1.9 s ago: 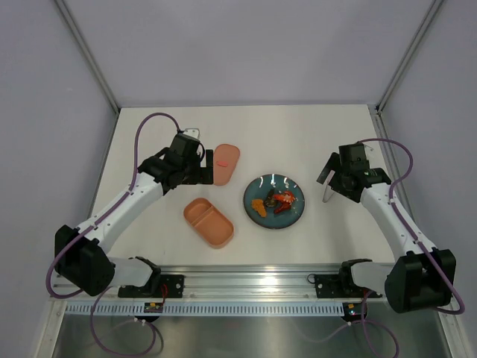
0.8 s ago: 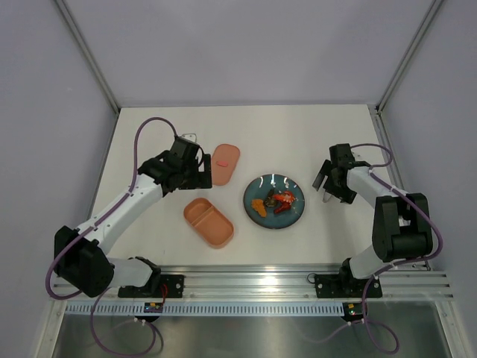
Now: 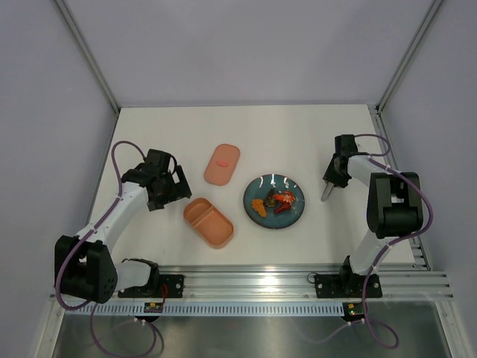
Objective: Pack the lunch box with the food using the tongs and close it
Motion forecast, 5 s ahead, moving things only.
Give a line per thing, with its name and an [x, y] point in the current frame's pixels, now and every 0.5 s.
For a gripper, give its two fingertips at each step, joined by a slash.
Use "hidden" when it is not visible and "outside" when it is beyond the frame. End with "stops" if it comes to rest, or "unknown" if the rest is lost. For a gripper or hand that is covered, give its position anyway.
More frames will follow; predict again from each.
salmon two-compartment lunch box: [209, 222] [209, 222] [209, 222] [209, 222] [209, 222] [209, 222] [209, 222] [209, 222] [211, 219] [216, 210] [219, 209]
metal tongs with pink tips: [332, 183] [329, 183] [328, 183] [326, 181] [324, 180] [326, 171] [326, 174] [325, 177] stops
robot's left gripper: [164, 206]/[188, 196] [165, 218]/[189, 207] [165, 219]/[189, 207] [165, 219]/[189, 207] [166, 217]/[190, 206] [170, 219]/[193, 208] [182, 223]/[194, 216] [184, 219]/[191, 214] [187, 220]/[187, 220] [194, 204]/[194, 204] [197, 210]/[197, 210]
robot's right gripper: [328, 181]/[335, 185] [321, 179]/[339, 187] [320, 186]/[336, 192] [316, 183]/[331, 187] [320, 182]/[325, 183] [324, 176]/[326, 176] [323, 176]/[326, 177] [321, 180]/[323, 180] stops

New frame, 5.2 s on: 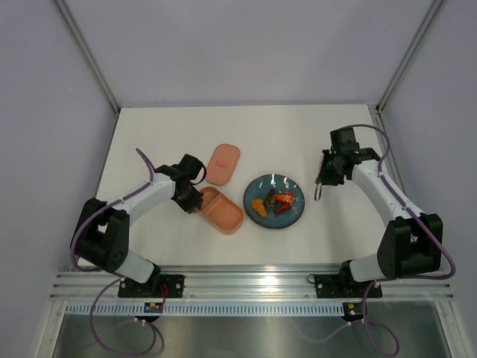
metal tongs with pink tips: [321, 178] [307, 183] [290, 203] [284, 208] [278, 209] [275, 210] [272, 212] [270, 214] [269, 213] [255, 205] [230, 195]
orange fried food piece: [259, 207] [259, 207] [259, 207] [259, 207] [259, 207] [259, 207] [259, 207] [259, 206] [261, 205] [247, 196] [222, 185]
robot's left gripper: [195, 210]/[198, 208] [190, 217]/[208, 201] [180, 196]/[201, 181] [165, 187]/[186, 173] [166, 186]/[188, 172] [167, 188]/[188, 174] [168, 187]/[189, 173] [169, 190]/[189, 176] [169, 193]/[190, 179] [169, 193]/[190, 179] [164, 192]/[184, 177]
robot's right gripper: [318, 182]/[320, 182] [303, 189]/[306, 189] [288, 209]/[292, 209] [282, 213]/[290, 213] [275, 214]/[283, 213] [272, 216]/[280, 214] [270, 218]/[279, 216] [268, 221]/[277, 219] [268, 218]/[275, 217] [265, 204]/[272, 202] [230, 199]/[237, 198]

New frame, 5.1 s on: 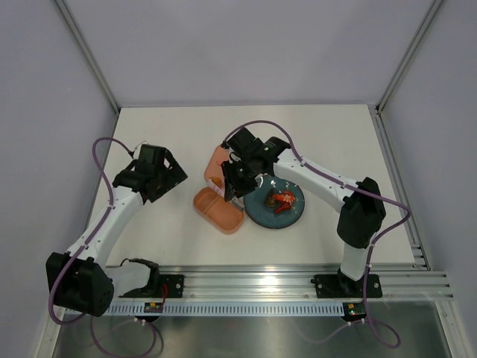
metal tongs with pink tips: [227, 193] [218, 198] [214, 202] [213, 204] [214, 204] [236, 193] [271, 193] [292, 204] [289, 209] [288, 209] [286, 212]
orange fried food piece: [218, 183] [211, 187] [209, 192] [208, 193] [204, 200] stops
robot's left gripper: [162, 192]/[183, 177] [158, 193]/[178, 178] [158, 195]/[179, 180] [159, 195]/[179, 180] [159, 195]/[180, 181] [164, 196]/[185, 181] [170, 197]/[190, 183] stops
robot's right gripper: [227, 199]/[233, 198] [213, 199]/[220, 200] [213, 207]/[220, 208] [212, 208]/[220, 209] [212, 208]/[221, 209] [221, 199]/[228, 198] [278, 191]/[281, 192] [292, 216]/[297, 218] [285, 216]/[293, 218] stops

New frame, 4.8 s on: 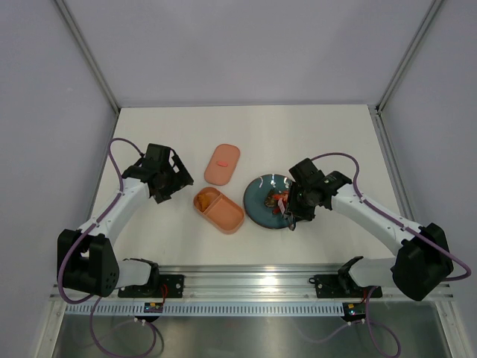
metal tongs with pink tips: [288, 210] [285, 216] [282, 214] [280, 214] [280, 213] [283, 217] [281, 221] [281, 219] [265, 210] [240, 218] [228, 221]
dark red meat piece: [279, 209] [278, 208] [279, 204] [277, 204] [277, 204] [279, 207] [279, 209] [279, 207] [261, 202] [233, 210] [221, 218]
robot's right gripper: [284, 217]/[293, 219] [280, 221]/[289, 224] [278, 219]/[285, 221] [276, 220]/[284, 222] [276, 218]/[286, 220] [279, 224]/[290, 225] [277, 228]/[287, 229] [279, 226]/[286, 226] [269, 214]/[275, 214] [237, 221]/[243, 220] [228, 227]/[236, 224]

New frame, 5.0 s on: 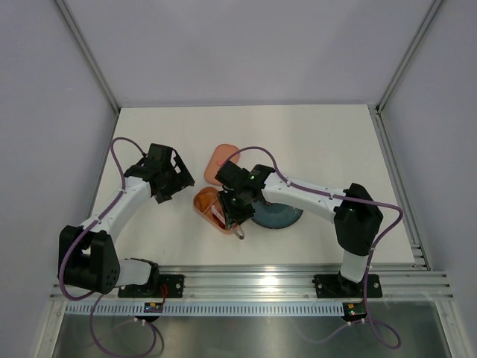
metal tongs with pink tips: [228, 221] [241, 202] [274, 206] [275, 206] [271, 205] [271, 203] [271, 206] [270, 206] [266, 200] [242, 207] [238, 220]
dark brown-green food piece: hidden [268, 196] [268, 196] [268, 196] [268, 196] [268, 196] [268, 196] [266, 196] [262, 191] [236, 197] [231, 210]
robot's right gripper: [228, 227]/[236, 224] [238, 209]/[245, 207] [274, 211]/[282, 211] [272, 212]/[280, 212] [269, 212]/[277, 211] [268, 209]/[274, 209] [270, 213]/[276, 211] [269, 213]/[275, 212] [267, 206]/[272, 205] [242, 211]/[247, 209] [237, 225]/[242, 223]

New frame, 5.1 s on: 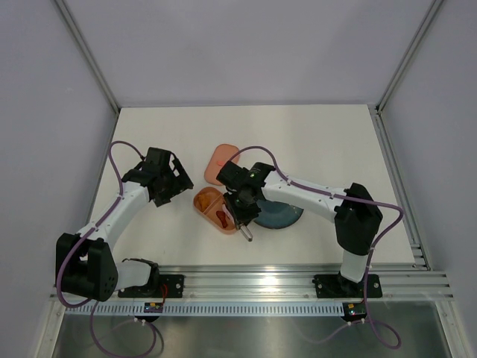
metal tongs with pink tips: [238, 222] [238, 224] [243, 207] [281, 198] [283, 201] [283, 200] [283, 198] [282, 196] [281, 193] [273, 194] [251, 200]
red-orange toy shrimp: hidden hidden [278, 193] [278, 193] [278, 193] [278, 193] [278, 193] [279, 193] [277, 190] [269, 189] [246, 191]
robot's right gripper: [238, 227]/[243, 225] [237, 230]/[245, 227] [243, 212]/[250, 209] [279, 203]/[286, 202] [282, 207]/[290, 205] [283, 205]/[290, 203] [284, 205]/[291, 202] [282, 201]/[287, 199] [281, 197]/[286, 195] [276, 200]/[281, 198] [250, 205]/[255, 203]

